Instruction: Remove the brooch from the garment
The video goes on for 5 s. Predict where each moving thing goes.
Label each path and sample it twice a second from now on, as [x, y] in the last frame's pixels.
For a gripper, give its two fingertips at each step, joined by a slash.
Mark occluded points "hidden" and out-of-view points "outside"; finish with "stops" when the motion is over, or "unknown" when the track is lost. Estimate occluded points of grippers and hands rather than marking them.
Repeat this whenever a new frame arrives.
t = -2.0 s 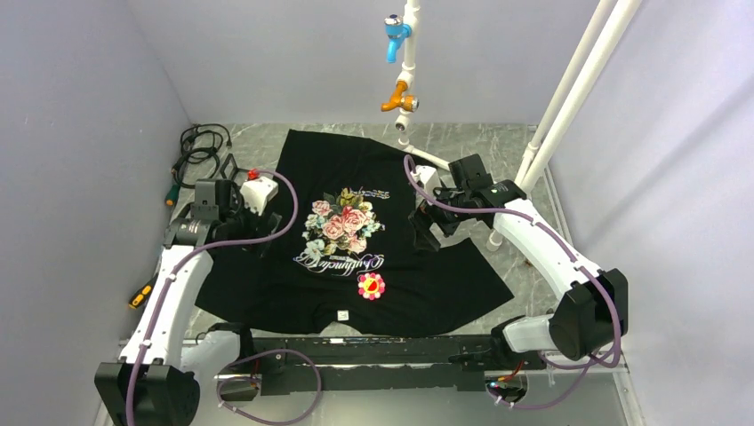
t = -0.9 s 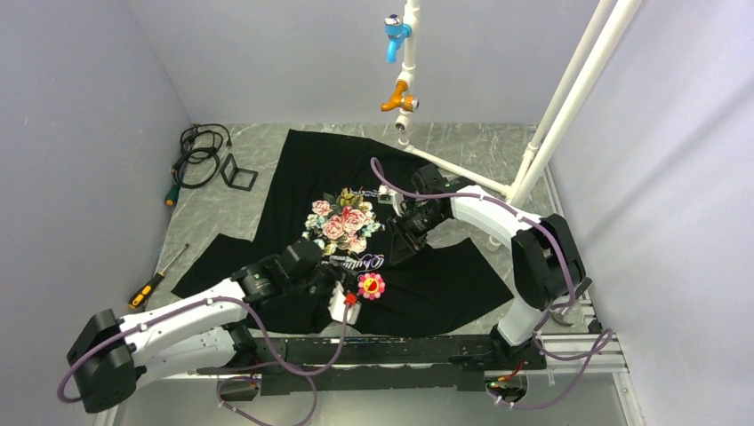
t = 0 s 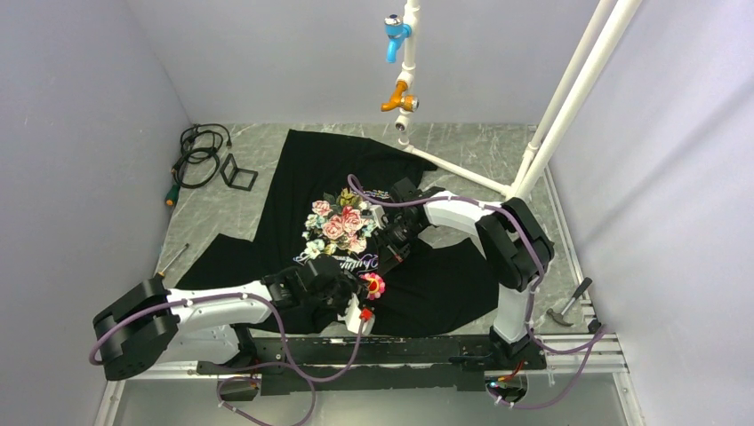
pink and yellow flower brooch: [371, 286] [372, 284] [372, 282] hidden [371, 269] stops
robot's left gripper: [370, 283]/[366, 294] [372, 285]/[367, 296] [372, 285]/[367, 295] [375, 268]/[375, 268] [371, 270]/[371, 270] [374, 260]/[374, 260] [374, 266]/[374, 266] [375, 263]/[375, 263] [376, 260]/[376, 261] [353, 247]/[358, 255] [358, 258]/[362, 263]
robot's right gripper: [378, 274]/[378, 274] [380, 276]/[380, 276] [380, 277]/[380, 277] [379, 277]/[379, 277] [393, 251]/[396, 249] [401, 256]/[408, 242] [384, 266]/[389, 253] [379, 271]/[382, 262] [379, 270]/[379, 270] stops

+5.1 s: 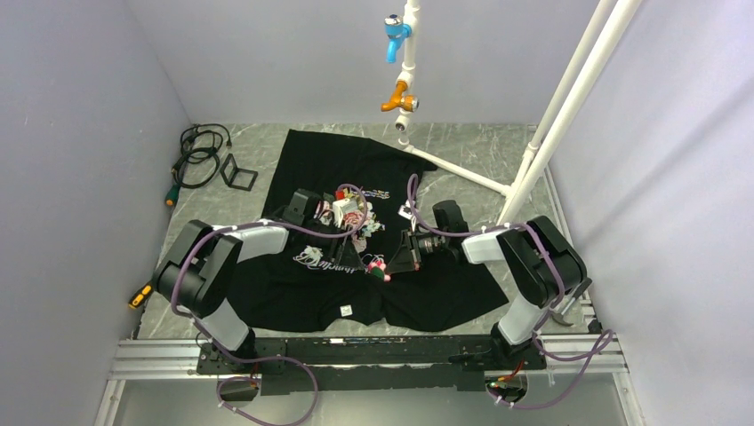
pink and yellow flower brooch: [377, 269] [377, 269] [378, 268] [376, 268] [373, 266] [372, 261] [374, 263] [377, 264] [383, 262] [387, 266] [392, 263]
robot's left gripper: [359, 262]/[364, 267] [368, 267]/[369, 267] [372, 266]/[372, 266] [352, 253]/[356, 253] [343, 262]/[346, 263] [350, 268]/[353, 270] [350, 271]/[352, 271] [350, 271]/[351, 272] [350, 275]/[355, 277] [348, 276]/[348, 276] [342, 279]/[342, 279]
robot's right gripper: [385, 270]/[385, 270] [384, 271]/[385, 270] [376, 274]/[380, 268] [369, 279]/[372, 274] [367, 275]/[367, 274] [364, 265]/[364, 265] [370, 272]/[372, 269] [372, 271]/[373, 270] [380, 265]/[381, 264] [388, 269]/[389, 267] [393, 264]/[394, 264]

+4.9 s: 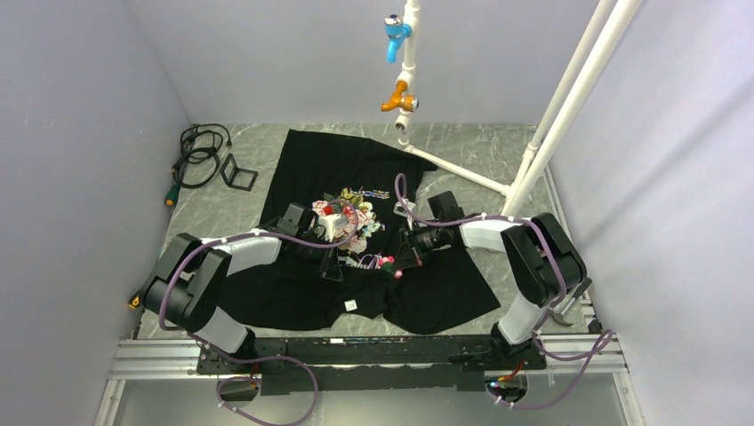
pink and yellow flower brooch: [390, 266] [400, 249] [392, 232] [376, 221] [363, 225] [362, 226] [363, 227] [365, 228] [363, 224] stops
robot's left gripper: [342, 279]/[342, 279] [341, 278]/[341, 278] [338, 242]/[350, 252] [336, 214]/[343, 236] [349, 222]/[351, 239] [356, 226]/[357, 237] [358, 229]/[358, 232] stops
robot's right gripper: [392, 267]/[392, 267] [403, 250]/[403, 250] [396, 231]/[396, 231] [380, 219]/[380, 218] [369, 224]/[369, 223] [366, 227]/[366, 226] [366, 228]/[366, 227] [367, 235]/[367, 220] [360, 236]/[364, 211] [354, 228]/[361, 208] [356, 227]/[359, 217]

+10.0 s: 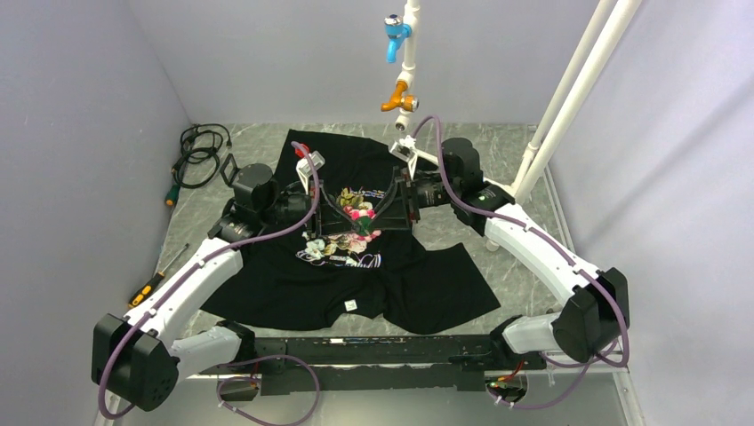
pink and yellow flower brooch: [364, 224] [364, 225] [362, 227] [363, 227] [347, 216] [295, 186] [254, 175] hidden hidden hidden hidden
robot's left gripper: [359, 227]/[359, 227] [358, 223]/[360, 229] [351, 222]/[351, 228] [354, 228]/[354, 228] [338, 217]/[338, 217] [290, 186]/[290, 186] [240, 172]/[240, 172] [241, 171]/[241, 171] [242, 164]/[242, 164] [242, 168]/[243, 168] [240, 166]/[256, 181]
robot's right gripper: [368, 226]/[368, 218] [367, 225]/[367, 225] [366, 225]/[366, 225] [366, 228]/[365, 225] [374, 225]/[377, 207] [383, 220]/[391, 200] [387, 225]/[396, 203] [391, 227]/[400, 205] stops

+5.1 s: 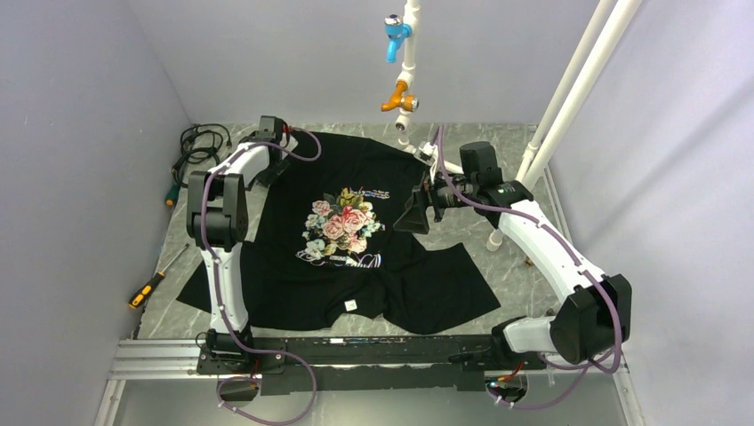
robot's left gripper: [240, 166]/[258, 182] [265, 150]/[290, 164] [307, 169]/[317, 170] [302, 190]/[307, 189] [283, 183]/[299, 185] [271, 199]/[287, 217] [263, 256]/[274, 279] [253, 276]/[261, 299] [232, 276]/[240, 299] [227, 275]/[235, 298] [241, 231]/[255, 250]
robot's right gripper: [394, 226]/[405, 206] [393, 215]/[409, 199] [392, 199]/[406, 196] [396, 198]/[407, 196] [383, 194]/[406, 189] [396, 232]/[413, 209] [425, 282]/[438, 257] [442, 297]/[453, 270] [454, 302]/[463, 274] [471, 307]/[476, 278] [425, 207]/[443, 196]

